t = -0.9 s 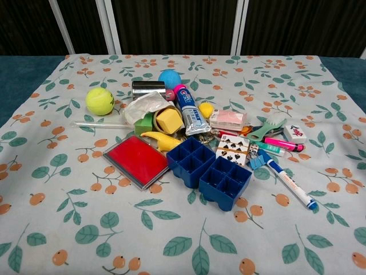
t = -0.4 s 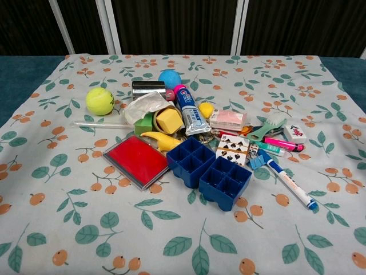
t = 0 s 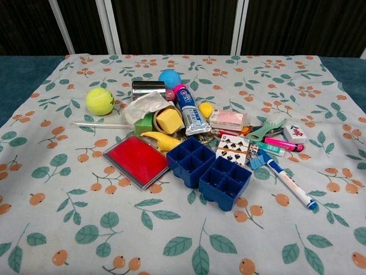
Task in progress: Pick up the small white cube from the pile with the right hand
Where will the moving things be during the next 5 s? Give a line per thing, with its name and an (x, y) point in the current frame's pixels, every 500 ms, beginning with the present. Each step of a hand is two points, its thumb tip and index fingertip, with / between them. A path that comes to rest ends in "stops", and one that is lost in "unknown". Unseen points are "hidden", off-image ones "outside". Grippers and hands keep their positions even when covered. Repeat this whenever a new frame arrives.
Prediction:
white mahjong tile cube: (295, 134) (295, 134) (295, 134) (295, 134) (295, 134) (295, 134) (295, 134) (293, 133) (292, 131) (296, 114) (321, 50)
right robot hand: outside outside (326, 139)/(308, 88) (310, 136)/(289, 96) (315, 139)/(296, 103) (309, 144)/(292, 109) (301, 142)/(285, 113) (299, 140)/(285, 116) (296, 138)/(287, 119) (300, 121)/(292, 102) (325, 60)/(321, 36)

